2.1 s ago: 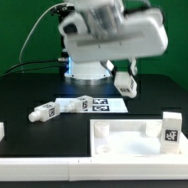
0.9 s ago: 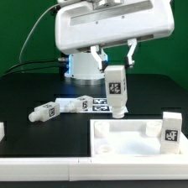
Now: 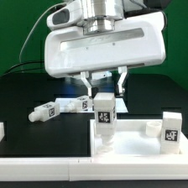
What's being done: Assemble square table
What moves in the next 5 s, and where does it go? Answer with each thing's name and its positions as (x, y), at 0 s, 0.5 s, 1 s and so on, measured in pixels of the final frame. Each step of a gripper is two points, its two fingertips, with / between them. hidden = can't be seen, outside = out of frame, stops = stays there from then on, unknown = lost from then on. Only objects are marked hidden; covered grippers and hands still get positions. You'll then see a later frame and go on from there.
white table leg with tags: (105, 117) (105, 127) (105, 127) (106, 126) (107, 126) (107, 126) (106, 126) (106, 127) (105, 127) (103, 127) (103, 128)
gripper: (98, 97)/(114, 96) (97, 107)/(113, 106) (97, 111)/(113, 110) (99, 109)/(115, 109) (101, 109)/(117, 108) (99, 110)/(120, 109) (94, 110)/(131, 106) (90, 115)/(126, 112) (98, 115)/(115, 114) (94, 117)/(105, 118) (97, 116)/(98, 121)

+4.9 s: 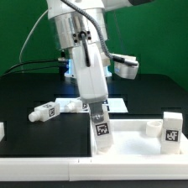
white table leg with tags: (102, 128) (110, 128) (110, 128) (110, 128) (110, 128) (105, 126) (104, 128) (108, 128) (111, 129) (109, 129) (107, 129)
gripper: (95, 117)/(98, 121) (112, 116)/(110, 121) (106, 113)/(121, 119) (97, 115)/(129, 118) (100, 119)/(125, 119) (96, 117)/(110, 118) (100, 119)/(105, 124) (111, 119)/(114, 125) (101, 115)/(129, 121) (91, 119)/(129, 118) (100, 119)/(119, 119)

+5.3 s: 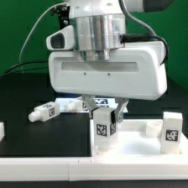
gripper: (98, 119)/(113, 121) (105, 120)/(110, 123) (99, 116)/(122, 121) (92, 117)/(129, 118) (95, 119)/(126, 118) (100, 119)/(117, 120) (100, 118)/(109, 122) (88, 116)/(120, 119) (83, 120)/(122, 118) (91, 121)/(123, 119) (98, 120)/(114, 122)

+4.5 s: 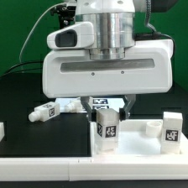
gripper: (91, 121)/(123, 119) (98, 120)/(114, 122) (97, 120)/(105, 124) (97, 119)/(115, 126) (95, 120)/(132, 124) (101, 123)/(137, 121) (101, 122)/(118, 123) (101, 122)/(114, 126) (103, 121)/(110, 126) (89, 118)/(120, 124) (86, 121)/(125, 121)

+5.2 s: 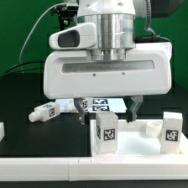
gripper: (89, 123)/(125, 121) (98, 122)/(115, 122) (95, 122)/(106, 125) (95, 121)/(101, 124) (106, 119)/(101, 123) (108, 119)/(121, 126) (96, 120)/(126, 124) (97, 123)/(120, 125) (100, 122)/(111, 125) (105, 122)/(108, 125) (109, 122)/(103, 126)

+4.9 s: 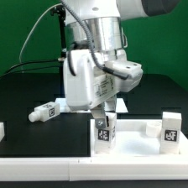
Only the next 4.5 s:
white table leg with tags: (105, 133) (104, 133) (104, 133) (104, 133) (104, 133) (104, 133) (104, 133) (105, 134) (99, 131) (93, 129)
white square tabletop: (138, 140) (137, 140) (137, 140) (137, 140) (137, 140) (137, 140) (137, 140) (138, 140) (120, 137) (106, 135)
white table leg with tags: (170, 133) (169, 133) (169, 133) (169, 133) (169, 133) (169, 133) (169, 133) (171, 134) (157, 127) (147, 122)
gripper: (109, 122)/(104, 126) (109, 121)/(101, 126) (117, 98)/(107, 106) (120, 99)/(113, 107) (132, 95)/(132, 106) (128, 107)/(129, 118) (131, 122)/(133, 136) (131, 125)/(132, 132) (119, 122)/(120, 123) (94, 121)/(95, 122)

